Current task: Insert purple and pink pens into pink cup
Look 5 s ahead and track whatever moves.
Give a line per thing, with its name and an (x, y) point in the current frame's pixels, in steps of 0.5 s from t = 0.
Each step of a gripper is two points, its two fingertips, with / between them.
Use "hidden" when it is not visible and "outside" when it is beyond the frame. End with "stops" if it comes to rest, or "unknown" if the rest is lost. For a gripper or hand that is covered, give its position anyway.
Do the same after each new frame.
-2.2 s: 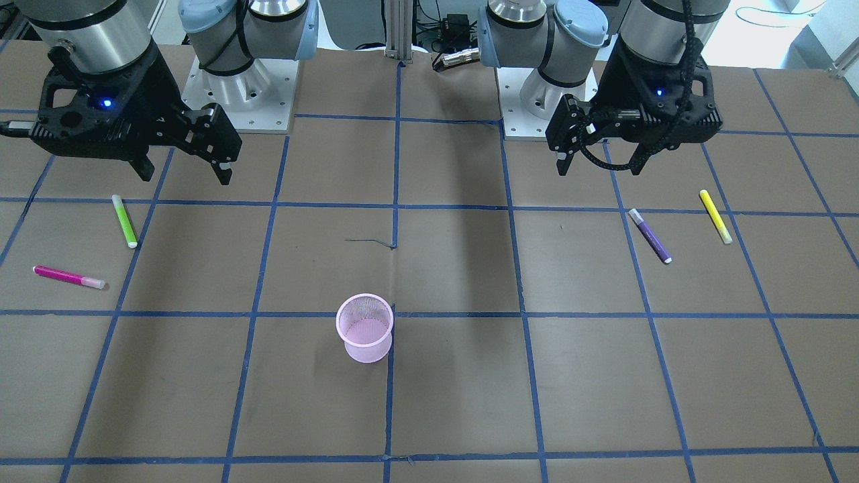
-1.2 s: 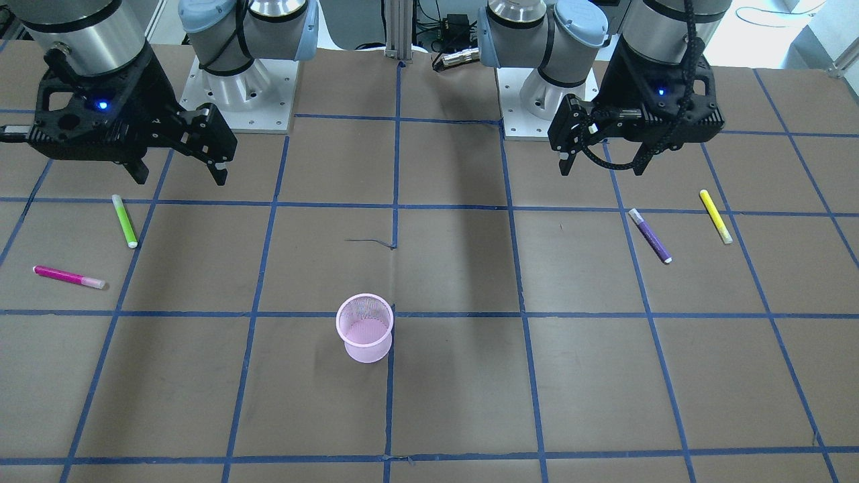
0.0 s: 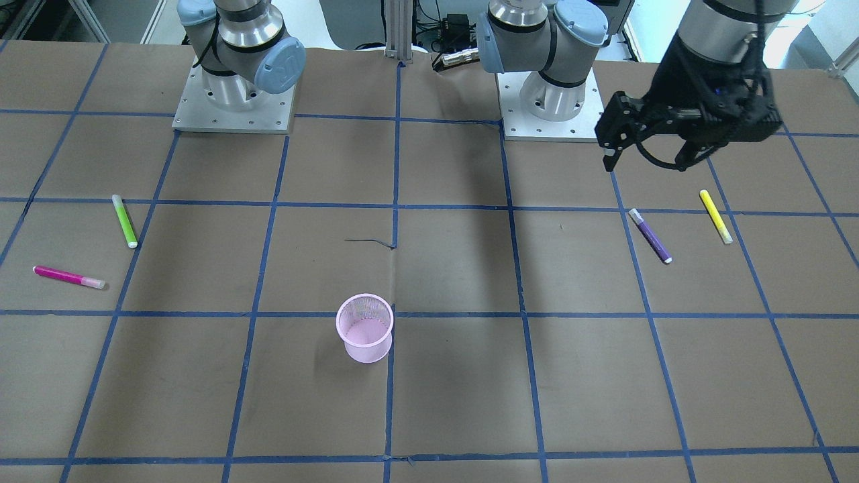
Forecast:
pink pen: (70, 278) (70, 278) (70, 278) (70, 278) (70, 277) (71, 275) (72, 274) (82, 256) (92, 239) (117, 232) (190, 258)
robot's left gripper: (705, 170)/(644, 174) (723, 199)/(682, 213) (704, 223)/(673, 241) (695, 240)/(663, 254) (689, 244)/(660, 259) (675, 244)/(650, 258) (665, 248)/(644, 260) (660, 248)/(645, 256) (654, 251)/(647, 254) (658, 252)/(654, 255) (664, 253)/(659, 255)
robot's right gripper: outside outside outside (29, 247)/(6, 291) (41, 251)/(21, 292) (51, 253)/(34, 290) (51, 267)/(46, 279) (36, 263)/(33, 271) (8, 231)/(4, 240) (94, 213)/(89, 224) (240, 241)/(234, 251)

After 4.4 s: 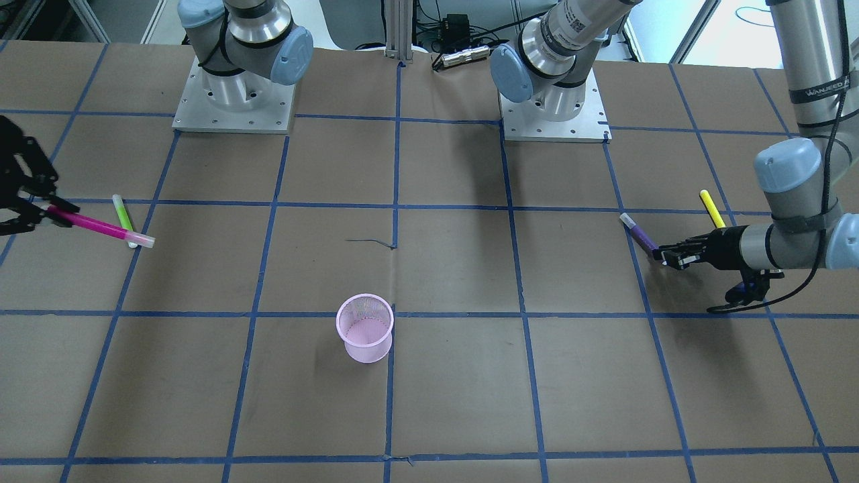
pink pen: (99, 225) (172, 251) (245, 277) (318, 303) (336, 306) (346, 312) (352, 319) (358, 327) stops
purple pen: (642, 237) (647, 240) (653, 242) (659, 244) (659, 244) (659, 246) (658, 249) (658, 252) (577, 265) (487, 279) (423, 294)
robot's left gripper: (656, 252)/(651, 254) (663, 252)/(658, 255) (670, 254)/(665, 257) (675, 257)/(670, 260) (675, 257)/(670, 260) (682, 258)/(676, 261) (690, 259)/(684, 262) (679, 262)/(672, 265) (569, 282)/(560, 285) (468, 285)/(459, 289) (433, 302)/(425, 306)
robot's right gripper: (59, 212)/(54, 223) (208, 232)/(202, 242) (306, 265)/(301, 274) (301, 280)/(296, 289) (319, 283)/(314, 292) (337, 286)/(331, 295) (345, 281)/(329, 308) (311, 275)/(266, 324) (218, 213)/(143, 239) (222, 188)/(150, 191) (218, 191)/(144, 193)

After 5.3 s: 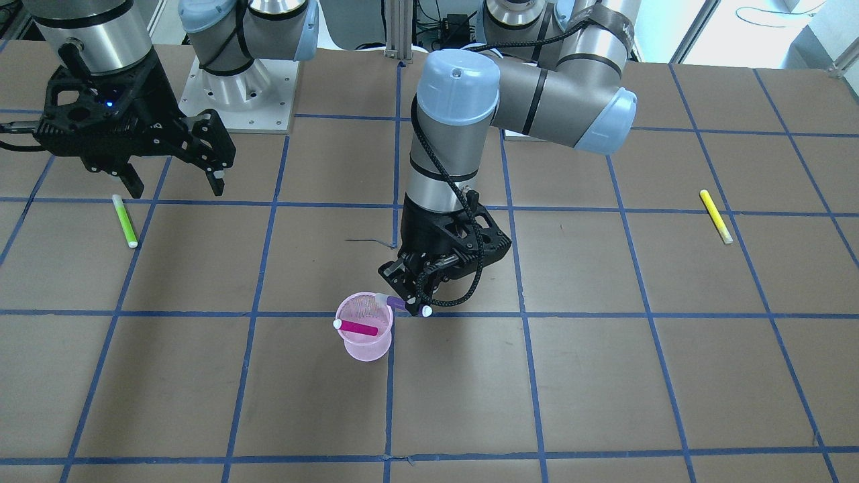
purple pen: (404, 305) (395, 317) (388, 316) (381, 316) (374, 324) stops
robot's left gripper: (420, 308)/(412, 312) (414, 319)/(405, 324) (402, 317)/(393, 321) (397, 316)/(388, 320) (399, 317)/(389, 321) (414, 315)/(389, 327) (456, 306)/(405, 326) (550, 253)/(495, 264) (617, 163)/(553, 163) (626, 168)/(560, 163) (631, 187)/(564, 183)

